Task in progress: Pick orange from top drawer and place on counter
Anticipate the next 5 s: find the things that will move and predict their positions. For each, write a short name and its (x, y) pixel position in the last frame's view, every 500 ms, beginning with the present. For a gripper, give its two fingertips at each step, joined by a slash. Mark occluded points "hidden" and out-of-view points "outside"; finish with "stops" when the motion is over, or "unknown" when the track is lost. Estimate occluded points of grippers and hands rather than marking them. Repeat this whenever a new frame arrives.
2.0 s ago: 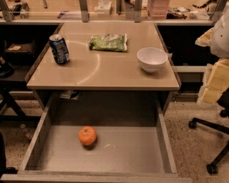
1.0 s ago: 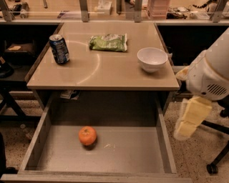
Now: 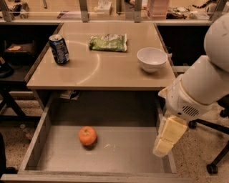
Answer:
robot gripper: (157, 154)/(159, 94) (138, 160)/(147, 104) (128, 161)/(141, 107) (114, 164)/(131, 113) (107, 163)/(125, 115) (101, 163)/(121, 116) (93, 167)/(114, 122) (84, 160)/(106, 117) (80, 157)/(103, 117) (76, 156)/(100, 116) (75, 157)/(98, 117)

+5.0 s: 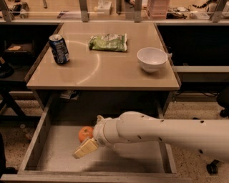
orange: (88, 136) (88, 136) (87, 136) (85, 136) (84, 137) (86, 129) (88, 121) (92, 107) (96, 93) (99, 77) (99, 65)
robot gripper: (75, 157)/(98, 117) (72, 157)/(95, 118) (71, 154)/(91, 120) (73, 149)/(87, 123) (74, 144)/(83, 126) (75, 134)/(85, 117) (76, 125)/(87, 109) (79, 110)/(91, 96) (83, 95)/(94, 83) (86, 79)/(97, 67) (87, 67)/(98, 55)

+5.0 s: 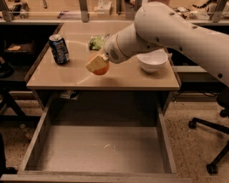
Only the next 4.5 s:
orange: (99, 65) (96, 65) (93, 64) stops
robot gripper: (87, 67)/(98, 55) (85, 67)/(96, 54) (84, 66)/(94, 54) (83, 65)/(92, 53) (83, 66)/(93, 53) (84, 66)/(93, 53) (84, 66)/(94, 53) (82, 71)/(100, 41) (83, 65)/(101, 36) (93, 35)/(109, 11)

